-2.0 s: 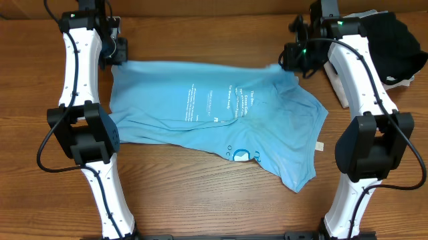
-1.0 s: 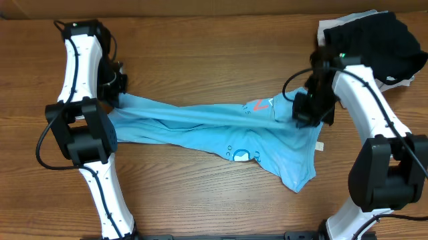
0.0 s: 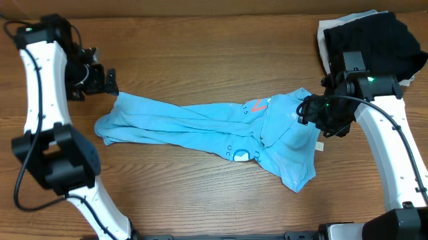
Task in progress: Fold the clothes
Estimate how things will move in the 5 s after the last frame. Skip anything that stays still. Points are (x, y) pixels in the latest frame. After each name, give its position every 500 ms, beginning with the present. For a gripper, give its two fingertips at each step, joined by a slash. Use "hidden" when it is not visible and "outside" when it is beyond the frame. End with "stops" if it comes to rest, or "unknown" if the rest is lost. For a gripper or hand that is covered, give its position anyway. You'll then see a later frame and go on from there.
light blue printed T-shirt: (229, 133) (229, 133) (229, 133) (229, 133) (214, 132) (199, 130) (211, 130) (220, 132) stops
robot's left gripper: (85, 99)/(118, 93) (90, 111)/(119, 104) (94, 120)/(123, 117) (108, 122)/(126, 120) (110, 123)/(110, 123) (86, 104)/(86, 104) (155, 98)/(155, 98) (191, 106)/(192, 107) (179, 107)/(205, 120) (180, 84)/(209, 98) (173, 74)/(204, 89)
robot's right gripper: (299, 121)/(321, 128) (298, 121)/(320, 128) (298, 117)/(320, 125) (298, 116)/(320, 124) (295, 110)/(314, 117) (290, 108)/(309, 114) (290, 108)/(309, 114) (291, 108)/(310, 114) (290, 108)/(310, 114) (278, 127)/(297, 134) (269, 134)/(286, 141)

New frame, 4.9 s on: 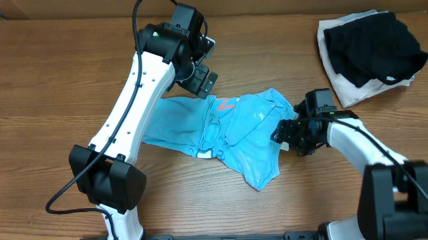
light blue printed T-shirt: (221, 132) (218, 132) (218, 132) (219, 132) (225, 129) (231, 126) (229, 125) (225, 125) (222, 126) (222, 129) (221, 132)
robot's left gripper: (174, 74)/(205, 89) (172, 74)/(203, 89) (171, 74)/(202, 88) (161, 72)/(192, 88) (130, 74)/(164, 85) (123, 73)/(157, 83) (126, 70)/(160, 78) (128, 67)/(162, 75) stops
robot's right gripper: (271, 138)/(289, 145) (253, 130)/(266, 137) (238, 130)/(244, 133) (270, 136)/(271, 136) (310, 114)/(310, 114) (233, 110)/(234, 110) (206, 122)/(228, 122) (242, 121)/(263, 122) (245, 129)/(245, 129) (197, 165)/(202, 162) (206, 155)/(222, 153)

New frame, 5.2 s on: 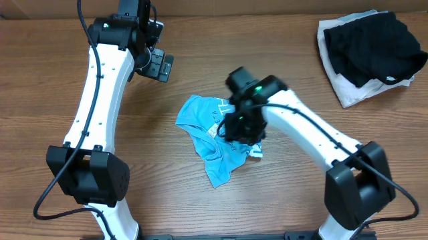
light blue printed T-shirt: (221, 133) (223, 127) (246, 111) (253, 107) (253, 107) (253, 107) (254, 106) (261, 103) (258, 97) (254, 93) (247, 89)
robot's right gripper: (228, 142)/(241, 143) (242, 151)/(255, 152) (275, 97)/(291, 104) (267, 85)/(290, 103) (253, 105)/(270, 131) (241, 107)/(257, 130) (271, 110)/(288, 124) (268, 106)/(287, 123) (267, 99)/(277, 110) (260, 96)/(273, 110) (257, 101)/(258, 102)

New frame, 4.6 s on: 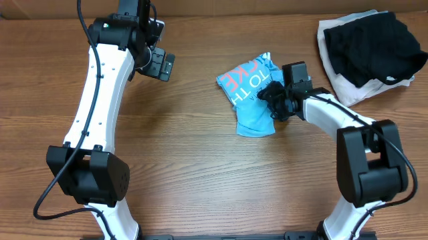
light blue printed T-shirt: (253, 93) (246, 88) (254, 66) (318, 25) (372, 25) (373, 44) (377, 45) (374, 47) (373, 52) (376, 52) (377, 52)
robot's left gripper: (131, 64)/(165, 72) (131, 64)/(165, 72) (131, 62)/(165, 71) (131, 61)/(165, 69) (131, 56)/(165, 64) (132, 55)/(166, 64) stops
robot's right gripper: (259, 96)/(270, 107) (255, 99)/(257, 100) (264, 54)/(265, 55) (337, 11)/(338, 12) (391, 9)/(392, 10) (386, 36)/(402, 53) outside (387, 12)/(420, 25) (371, 42)/(401, 54) outside outside

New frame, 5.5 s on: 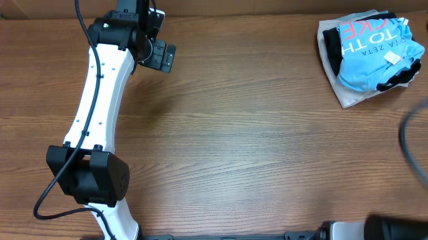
robot's left gripper: (132, 53)/(166, 61) (132, 53)/(166, 61) (132, 53)/(166, 61) (132, 53)/(166, 61) (132, 53)/(166, 61) (132, 53)/(166, 61) (130, 67)/(164, 75) (97, 72)/(143, 82) (122, 93)/(161, 103) (139, 120)/(173, 132) (138, 132)/(172, 144)
robot's right gripper: outside (384, 46)/outside (322, 118)/(356, 122) (312, 131)/(343, 134) (311, 133)/(341, 136) stops

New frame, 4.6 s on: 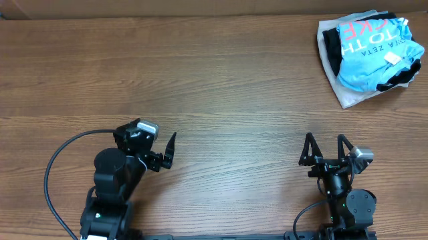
robot's left gripper: (139, 122)/(173, 134) (138, 135)/(172, 146) (137, 140)/(171, 150) stops

